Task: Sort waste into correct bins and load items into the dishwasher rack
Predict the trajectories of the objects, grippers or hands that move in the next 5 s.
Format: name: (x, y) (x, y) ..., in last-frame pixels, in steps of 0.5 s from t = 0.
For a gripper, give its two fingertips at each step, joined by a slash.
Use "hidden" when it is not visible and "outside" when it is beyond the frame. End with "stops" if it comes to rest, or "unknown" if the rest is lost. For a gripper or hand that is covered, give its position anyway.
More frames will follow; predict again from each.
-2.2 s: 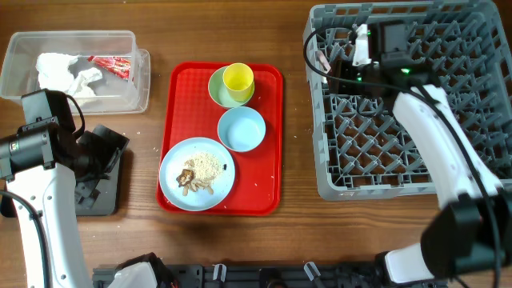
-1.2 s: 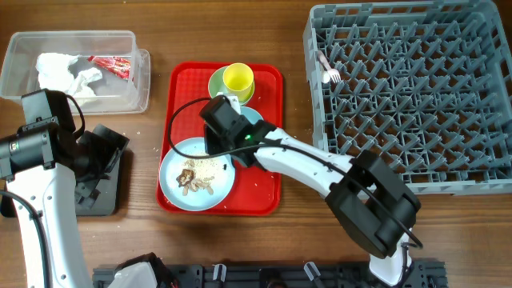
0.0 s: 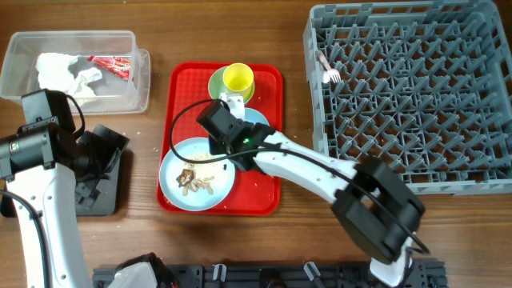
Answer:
light blue bowl: (246, 130) (322, 61) (344, 58) (366, 55) (388, 53) (387, 70) (388, 76) stops
yellow cup: (238, 82) (238, 82) (238, 82) (238, 82) (238, 82) (238, 82) (238, 82) (238, 82) (241, 74) (246, 62) (251, 50)
robot's right gripper: (224, 132)/(224, 132) (320, 56)/(320, 56) (391, 17)/(391, 17) (389, 37)/(389, 37) (432, 20)/(427, 37) (407, 45)/(423, 60) (253, 54)/(274, 51) (217, 94)/(232, 88) (225, 87)/(240, 77) (228, 94)/(234, 91) (248, 59)/(248, 59)

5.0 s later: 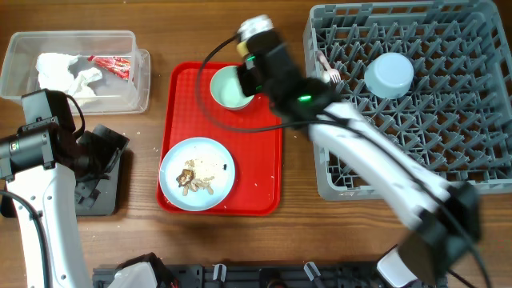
yellow cup: (251, 50) (351, 81) (368, 97) (367, 95) (375, 90) hidden hidden hidden hidden (370, 103) (387, 117)
robot's right gripper: (248, 59)/(248, 59) (357, 86)/(357, 86) (376, 94)/(376, 95) (401, 103)/(401, 103) (405, 107)/(405, 107) (333, 74)/(356, 82) (352, 78)/(369, 84) (364, 84)/(365, 85) (384, 90)/(384, 90) (383, 99)/(383, 99) (421, 107)/(433, 129)

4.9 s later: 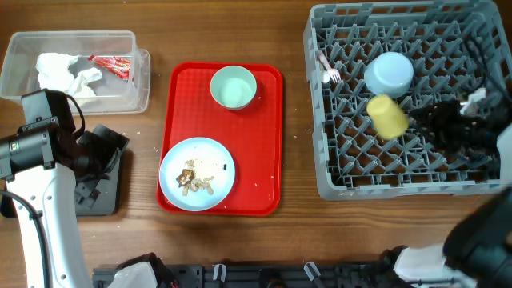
robot's right gripper: (411, 114)/(415, 124) (382, 90)/(383, 90) (396, 116)/(396, 116) (393, 98)/(393, 99) (403, 119)/(403, 120) (394, 106)/(394, 106) (402, 125)/(402, 125) (396, 112)/(396, 112) (375, 106)/(388, 112) (313, 119)/(333, 116) (315, 119)/(326, 120)

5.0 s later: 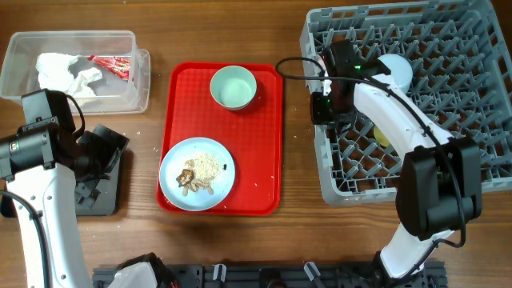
pale green bowl: (233, 87) (233, 87) (233, 87) (233, 87) (233, 87) (235, 89) (249, 101) (336, 80) (372, 111) (352, 138) (344, 138)
robot's right gripper: (315, 119)/(326, 120) (312, 110)/(321, 113) (311, 115)/(320, 119) (286, 64)/(309, 68) (203, 96)/(230, 80) (217, 116)/(233, 100) (233, 119)/(235, 117) (282, 78)/(282, 78) (383, 107)/(383, 107) (354, 125)/(354, 126) (349, 127)/(349, 127)

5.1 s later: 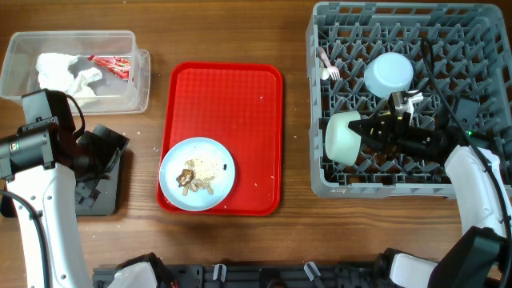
pale green bowl: (343, 138) (339, 139) (342, 151) (343, 160) (345, 161) (347, 160) (348, 159) (348, 158) (348, 158) (352, 158) (360, 159)
robot's right gripper: (350, 125)/(349, 125) (344, 124)/(344, 125) (368, 98)/(373, 107) (337, 145)/(337, 145) (332, 164)/(332, 164) (353, 151)/(355, 152) (344, 154)/(345, 155) (365, 152)/(366, 152) (349, 160)/(350, 160) (352, 147)/(354, 147) (378, 148)/(381, 148)

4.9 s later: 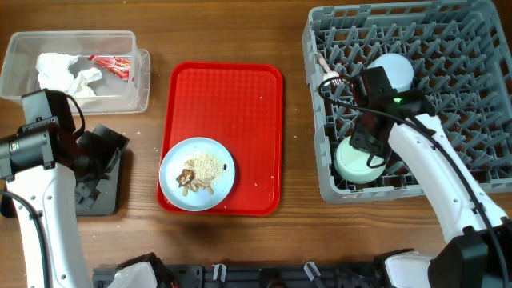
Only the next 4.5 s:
robot's left gripper: (98, 190)/(122, 149) (98, 190)/(122, 149) (98, 190)/(122, 149) (98, 190)/(122, 149) (98, 190)/(122, 149) (98, 190)/(122, 149) (98, 190)/(122, 149) (101, 185)/(124, 144) (192, 161)/(205, 151) (229, 160)/(244, 152)
robot's right gripper: (377, 147)/(379, 148) (372, 158)/(372, 158) (324, 109)/(350, 112) (314, 116)/(323, 116) (316, 101)/(319, 102) (312, 99)/(326, 102) (351, 72)/(390, 87) (405, 84)/(444, 110) (396, 88)/(434, 113) (395, 89)/(433, 113)

